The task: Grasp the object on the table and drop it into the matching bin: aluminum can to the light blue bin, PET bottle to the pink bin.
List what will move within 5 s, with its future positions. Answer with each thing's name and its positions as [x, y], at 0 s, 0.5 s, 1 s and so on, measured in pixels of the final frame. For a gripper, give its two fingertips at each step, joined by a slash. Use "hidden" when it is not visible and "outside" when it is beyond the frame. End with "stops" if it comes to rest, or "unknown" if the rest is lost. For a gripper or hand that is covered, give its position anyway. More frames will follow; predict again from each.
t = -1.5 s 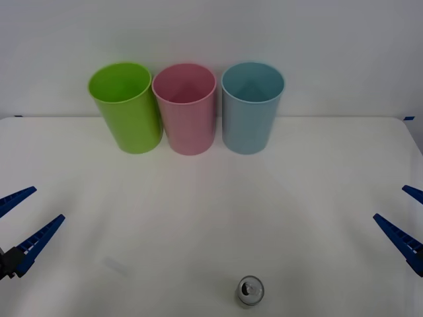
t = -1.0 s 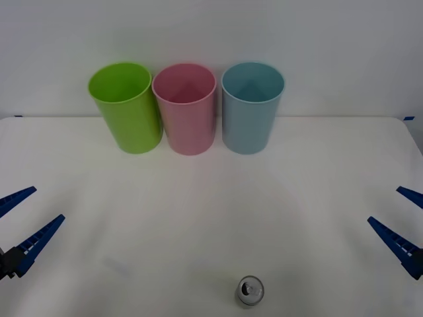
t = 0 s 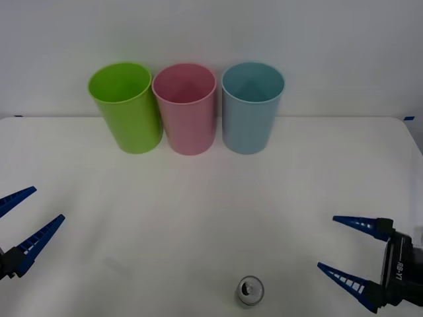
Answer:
black aluminum soda can: [250, 292] [250, 292] [250, 292] [250, 292] [250, 292] [250, 292] [250, 292] [249, 290] [248, 286] [256, 271] [275, 233]
robot's right gripper: [321, 262]/[335, 219] [315, 285]/[322, 237] [298, 308]/[298, 255] outside/[278, 263] [255, 316]/[257, 263] outside/[242, 265] [233, 315]/[238, 265] [235, 293]/[236, 281] [235, 287]/[235, 284] [242, 271]/[243, 268] [259, 229]/[261, 226]

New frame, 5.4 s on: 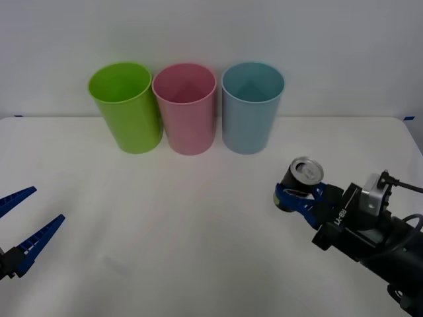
black aluminum soda can: [298, 185] [310, 119] [296, 91] [281, 66] [265, 41] [260, 42] hidden hidden hidden hidden hidden
robot's right gripper: [281, 175]/[283, 173] [293, 108]/[296, 106] [284, 66]/[287, 65] [272, 44]/[274, 43] [255, 34]/[258, 34] [249, 36]/[255, 35] [234, 44]/[269, 33] [245, 63]/[280, 47] [261, 97]/[294, 75] [283, 149]/[312, 121] [314, 201]/[340, 164]

